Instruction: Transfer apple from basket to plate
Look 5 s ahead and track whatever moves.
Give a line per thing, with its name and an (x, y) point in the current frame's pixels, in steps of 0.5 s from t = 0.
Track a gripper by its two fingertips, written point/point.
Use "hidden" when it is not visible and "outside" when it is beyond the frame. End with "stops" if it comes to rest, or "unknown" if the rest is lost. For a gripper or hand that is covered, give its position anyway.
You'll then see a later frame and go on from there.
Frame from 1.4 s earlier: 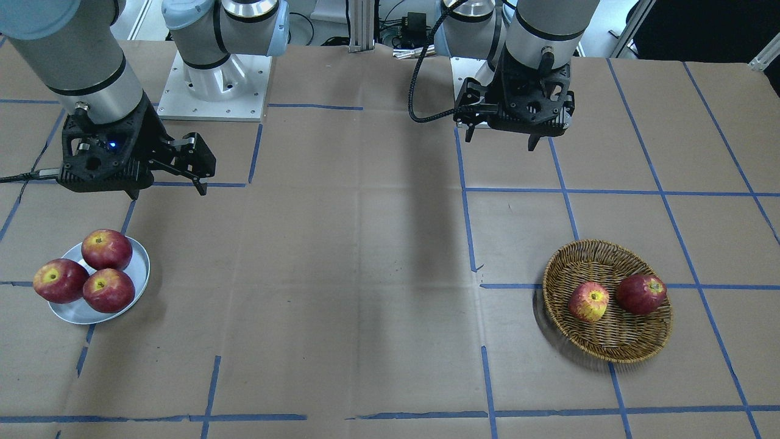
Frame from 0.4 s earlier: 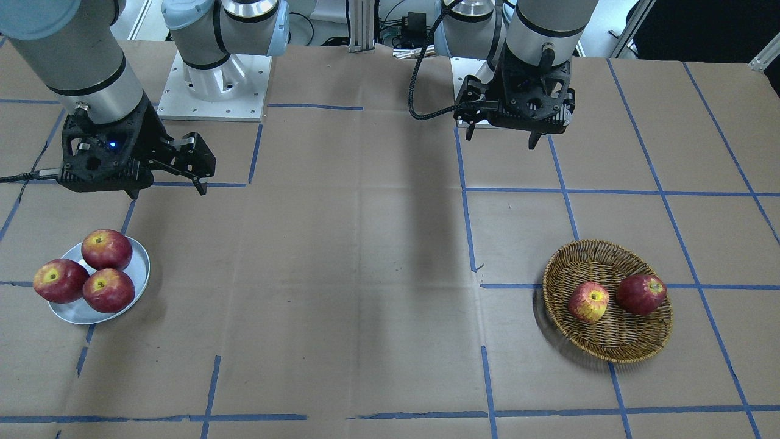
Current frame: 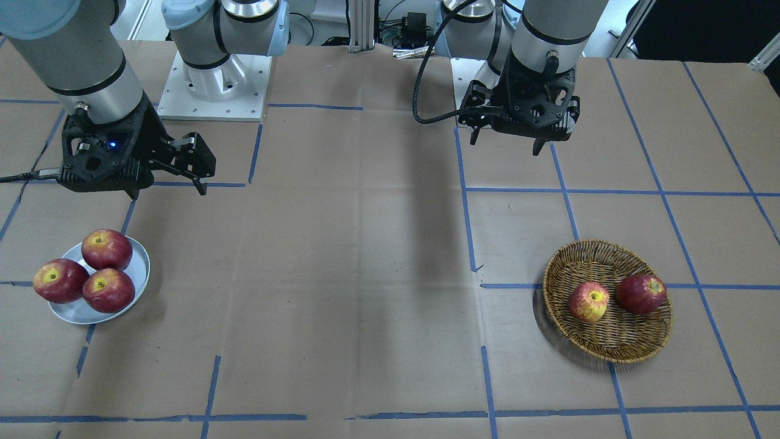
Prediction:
red-yellow apple: (589, 301) (589, 301) (589, 301) (589, 301) (589, 299) (589, 297) (589, 295) hidden hidden (356, 282) (357, 281)
robot's left gripper: (532, 153)/(476, 143) (586, 214)/(532, 201) (616, 285)/(567, 269) (606, 310)/(561, 294) (598, 313)/(559, 300) (599, 310)/(573, 303) (519, 290)/(492, 287) (409, 284)/(384, 282) (365, 287)/(342, 285) (370, 288)/(334, 284) (397, 268)/(347, 261)

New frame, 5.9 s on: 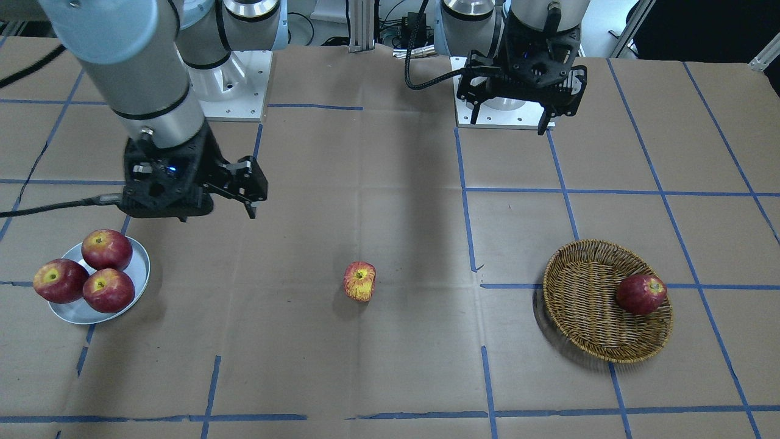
red-yellow apple: (360, 280) (360, 280) (360, 280) (360, 280) hidden hidden hidden hidden (66, 279) (67, 273) (69, 268)
robot's left gripper: (535, 134)/(474, 124) (540, 122)/(482, 113) (544, 123)/(486, 115) stops
robot's right gripper: (251, 213)/(189, 216) (342, 258)/(286, 258) (376, 281)/(327, 280) (375, 287)/(330, 286) (372, 285)/(332, 285) (364, 288)/(338, 287) (328, 290)/(300, 287) (183, 292)/(150, 291) (86, 279)/(53, 282) (82, 269)/(50, 271) (86, 269)/(55, 271)

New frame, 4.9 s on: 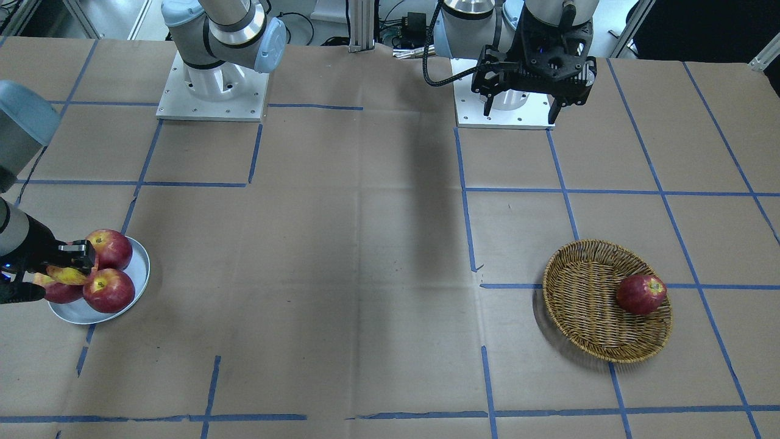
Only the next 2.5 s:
robot's right gripper: (87, 269)/(56, 271) (81, 269)/(46, 271) (75, 269)/(17, 272) (85, 247)/(21, 250) (174, 202)/(108, 204) (208, 180)/(144, 183)

